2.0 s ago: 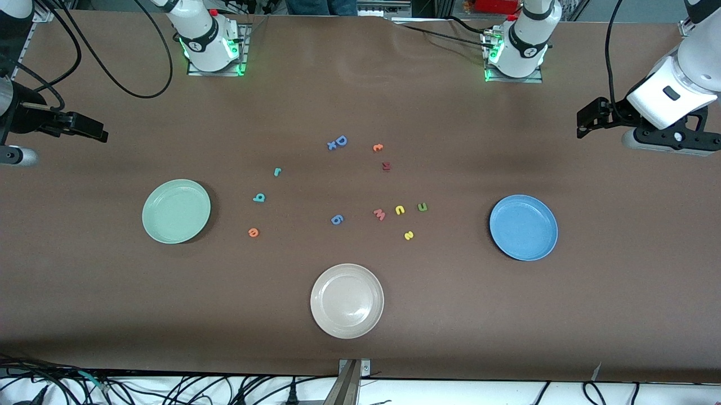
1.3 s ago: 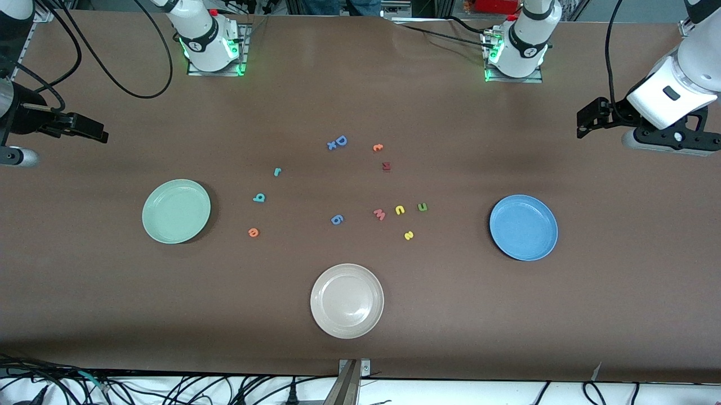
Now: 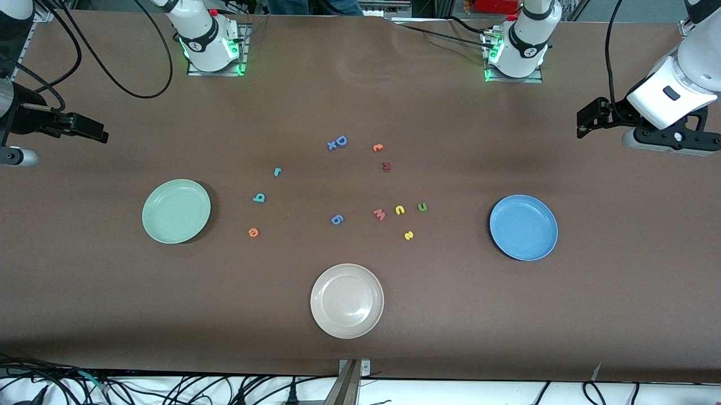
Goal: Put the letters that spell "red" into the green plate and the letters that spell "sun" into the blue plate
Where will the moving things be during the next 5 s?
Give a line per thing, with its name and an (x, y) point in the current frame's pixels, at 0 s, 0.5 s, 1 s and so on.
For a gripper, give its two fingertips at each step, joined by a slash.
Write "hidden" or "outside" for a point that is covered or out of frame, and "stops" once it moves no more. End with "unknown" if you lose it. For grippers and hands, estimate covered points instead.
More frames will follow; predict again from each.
robot's left gripper: (580, 134)/(625, 139) (580, 134)/(625, 139) (580, 134)/(625, 139) (580, 134)/(625, 139) (580, 134)/(625, 139) (580, 134)/(625, 139) (580, 134)/(625, 139) (580, 134)/(625, 139) (580, 134)/(625, 139) (569, 136)/(614, 143) (560, 141)/(603, 148)

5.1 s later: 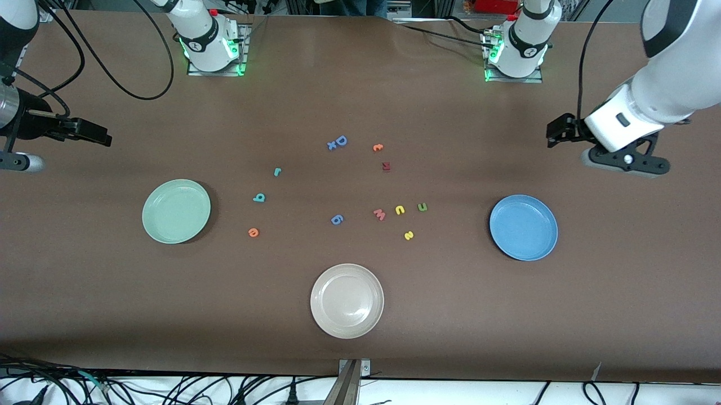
robot's left gripper: (550, 144)/(592, 151) (503, 163)/(541, 173) (457, 201)/(491, 207) (425, 210)/(456, 211) (410, 206)/(439, 205) (413, 208)/(441, 206) (413, 208)/(435, 205) (418, 209)/(426, 208) (443, 210)/(452, 209) (510, 228)/(519, 228) (521, 231)/(532, 232)
robot's right gripper: (67, 137)/(109, 142) (73, 146)/(114, 150) (97, 156)/(136, 160) (165, 187)/(199, 194) (210, 211)/(239, 219) (233, 206)/(258, 218) (246, 201)/(270, 213) (252, 196)/(274, 209) (255, 198)/(270, 205) stops

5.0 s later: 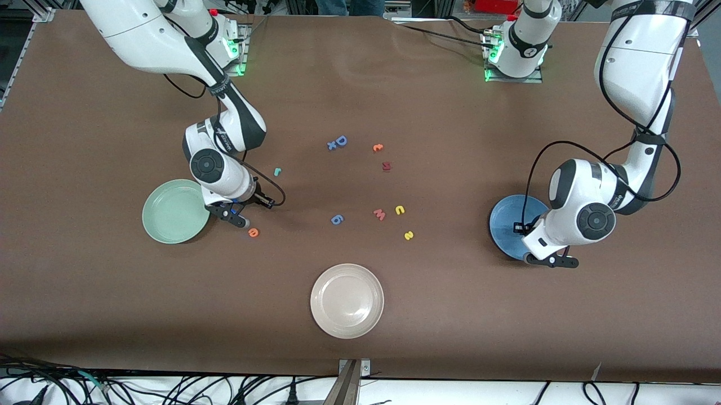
robot's left gripper: (521, 231)/(532, 232) (502, 228)/(531, 232) (441, 221)/(472, 222) (405, 232)/(435, 230) (398, 235)/(428, 235) (400, 235)/(427, 235) (405, 236)/(421, 236) (404, 236)/(421, 236) (407, 236)/(415, 236) (434, 236)/(443, 236) (491, 238)/(501, 239)
robot's right gripper: (258, 199)/(266, 203) (236, 198)/(244, 202) (195, 197)/(205, 200) (164, 200)/(176, 202) (158, 202)/(182, 206) (184, 211)/(207, 218) (217, 228)/(239, 237) (238, 232)/(259, 242) (242, 231)/(262, 241) (246, 233)/(260, 241) (247, 233)/(260, 240)

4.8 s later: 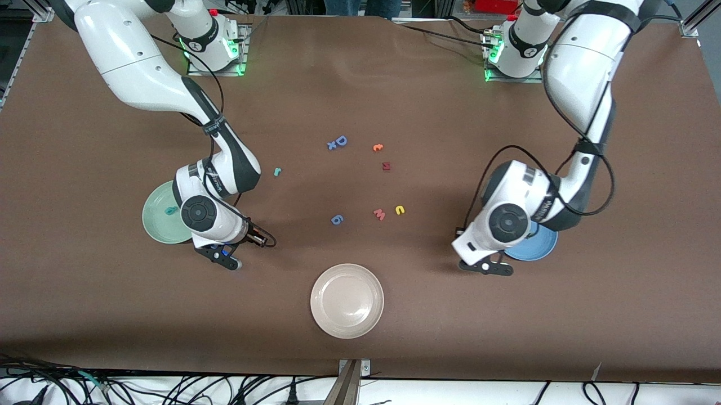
robot's left gripper: (473, 237)/(483, 238) (510, 235)/(519, 236) (490, 230)/(518, 236) (425, 215)/(456, 215) (392, 210)/(421, 206) (390, 211)/(414, 206) (393, 210)/(408, 208) (399, 211)/(406, 209) (438, 217)/(446, 216) (500, 220)/(509, 220) (516, 220)/(524, 220)
robot's right gripper: (246, 233)/(260, 240) (251, 234)/(259, 239) (251, 235)/(258, 239) (235, 233)/(243, 237) (192, 220)/(201, 222) (166, 204)/(175, 206) (159, 202)/(184, 208) (192, 202)/(217, 212) (234, 197)/(256, 208) (261, 180)/(282, 192) (263, 165)/(284, 175)

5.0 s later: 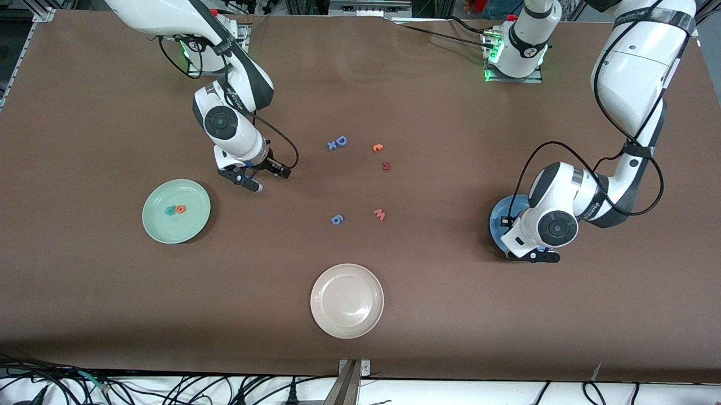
robot's left gripper: (516, 220)/(524, 220) (506, 219)/(534, 221) (498, 208)/(533, 210) (522, 192)/(563, 194) (565, 172)/(607, 180) (551, 156)/(594, 164) (560, 156)/(603, 163) (558, 154)/(601, 161) (556, 151)/(599, 159) (561, 150)/(605, 157) (561, 147)/(604, 154)
robot's right gripper: (263, 165)/(284, 175) (264, 165)/(285, 175) (267, 167)/(285, 175) (273, 170)/(281, 173) (274, 172)/(278, 174) (254, 179)/(258, 181) (205, 190)/(211, 191) (171, 192)/(176, 192) (163, 191)/(184, 193) (171, 194)/(201, 199) (190, 204)/(220, 212)

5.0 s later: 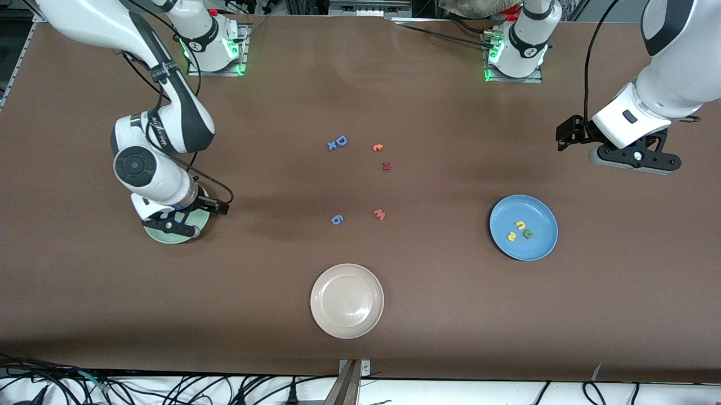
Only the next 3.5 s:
robot's right gripper: (190, 204)/(221, 211) (156, 206)/(190, 214) (108, 175)/(146, 180) (69, 135)/(110, 140) (61, 119)/(103, 123) (60, 120)/(102, 124) stops

